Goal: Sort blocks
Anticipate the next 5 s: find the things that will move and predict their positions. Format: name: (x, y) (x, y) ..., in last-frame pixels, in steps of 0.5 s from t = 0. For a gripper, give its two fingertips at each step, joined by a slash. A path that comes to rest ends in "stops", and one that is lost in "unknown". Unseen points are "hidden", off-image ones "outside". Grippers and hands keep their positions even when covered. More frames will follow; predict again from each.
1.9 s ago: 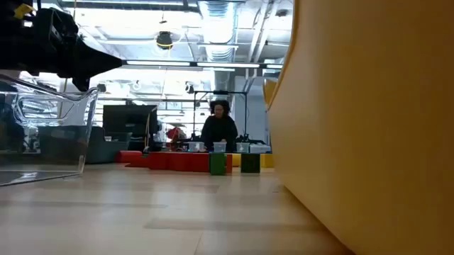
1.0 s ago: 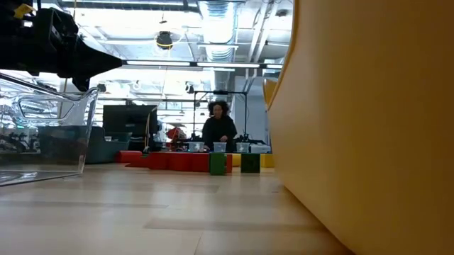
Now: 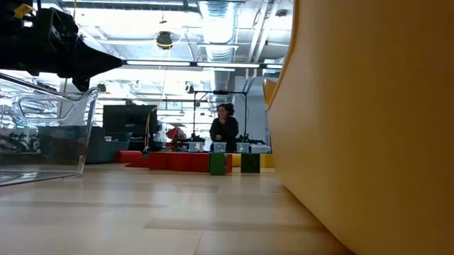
robot's left gripper: (122, 73)/(122, 73) (122, 71)/(122, 71) (122, 73)/(122, 73) (121, 64)/(121, 64) (115, 53)/(114, 51) (121, 64)/(119, 57) (121, 69)/(119, 64) (123, 78)/(121, 74) (122, 66)/(121, 62) (131, 69)/(132, 65) (142, 78)/(143, 75)
robot's right gripper: (358, 76)/(356, 77) (358, 75)/(356, 76) (359, 43)/(357, 46) (356, 50)/(355, 52) (353, 46)/(352, 48) (325, 66)/(324, 67) (303, 87)/(303, 88) (297, 120)/(295, 118) (303, 128)/(302, 125) (269, 120)/(271, 117) (253, 136)/(255, 132)

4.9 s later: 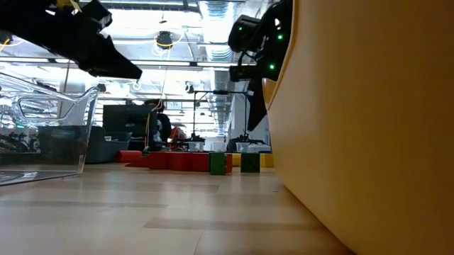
robot's left gripper: (142, 77)/(143, 74) (138, 81)/(138, 78) (139, 77)/(139, 72) (134, 80)/(133, 75) (134, 80)/(133, 75) (134, 80)/(132, 75) (133, 81)/(132, 76) (133, 81)/(132, 76) (135, 77)/(134, 71) (138, 71)/(138, 62) (138, 72)/(138, 63)
robot's right gripper: (249, 135)/(252, 131) (290, 144)/(293, 140) (299, 152)/(314, 147) (293, 162)/(313, 158) (294, 165)/(312, 161) (305, 156)/(324, 151) (308, 169)/(327, 166) (316, 169)/(322, 167) (316, 89)/(315, 91) (387, 56)/(368, 67) (387, 86)/(351, 99)

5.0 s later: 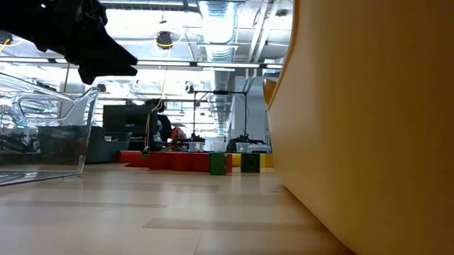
robot's left gripper: (138, 72)/(138, 63) (138, 72)/(138, 63) (137, 74)/(137, 66) (135, 78)/(135, 70) (132, 80)/(131, 72) (135, 74)/(135, 66) (136, 72)/(135, 64) (136, 70)/(136, 62) (136, 69)/(134, 61) (134, 69)/(132, 61) (137, 60)/(135, 51)
robot's right gripper: (387, 86)/(351, 99) (339, 45)/(331, 48) (361, 116)/(354, 110) (357, 141)/(351, 136) (363, 149)/(362, 143) (360, 154)/(373, 149) (356, 165)/(369, 161) (328, 148)/(339, 147) (297, 130)/(308, 131) (362, 137)/(380, 133) (388, 151)/(411, 149)

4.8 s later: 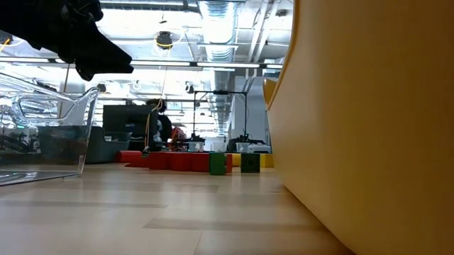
robot's left gripper: (134, 69)/(133, 60) (138, 58)/(136, 50) (138, 59)/(136, 51) (138, 59)/(136, 51) (138, 60)/(136, 52) (136, 65)/(134, 57) (136, 63)/(135, 55) stops
robot's right gripper: (381, 147)/(402, 143) (391, 161)/(414, 158) (388, 166)/(410, 164) (396, 172)/(405, 170) (364, 150)/(370, 150) (361, 53)/(360, 61) outside outside outside outside (388, 75)/(389, 77)

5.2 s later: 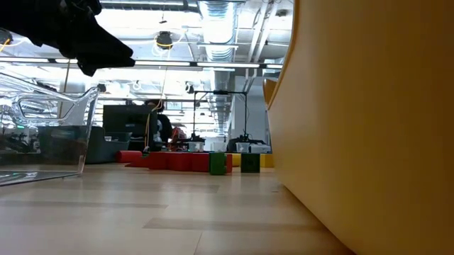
yellow block: (268, 161) (268, 161) (268, 161) (268, 161) (268, 161) (268, 161) (268, 161) (268, 161) (268, 161) (270, 158) (274, 145)
robot's right gripper: (325, 90)/(329, 89) (288, 134)/(295, 132) (240, 122)/(246, 123) (231, 132)/(239, 133) (262, 150)/(276, 146) (261, 143)/(278, 142) (259, 145)/(277, 146) (257, 154)/(274, 156) (257, 171)/(274, 171) (262, 166)/(272, 166) (279, 132)/(284, 132)

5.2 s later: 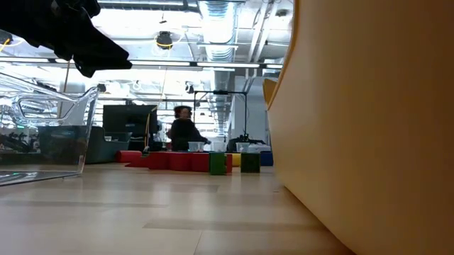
robot's left gripper: (132, 65)/(129, 56) (133, 64)/(130, 55) (133, 63)/(130, 54) (133, 64)/(130, 55) (132, 64)/(129, 55) (132, 65)/(129, 55) (131, 64)/(127, 54) (132, 61)/(128, 52) (134, 57)/(131, 48) (150, 79)/(147, 73) (187, 105)/(183, 104)
robot's right gripper: (287, 85)/(291, 88) outside outside outside outside outside outside outside (373, 93)/(375, 99) (324, 90)/(328, 92) (321, 82)/(324, 82)

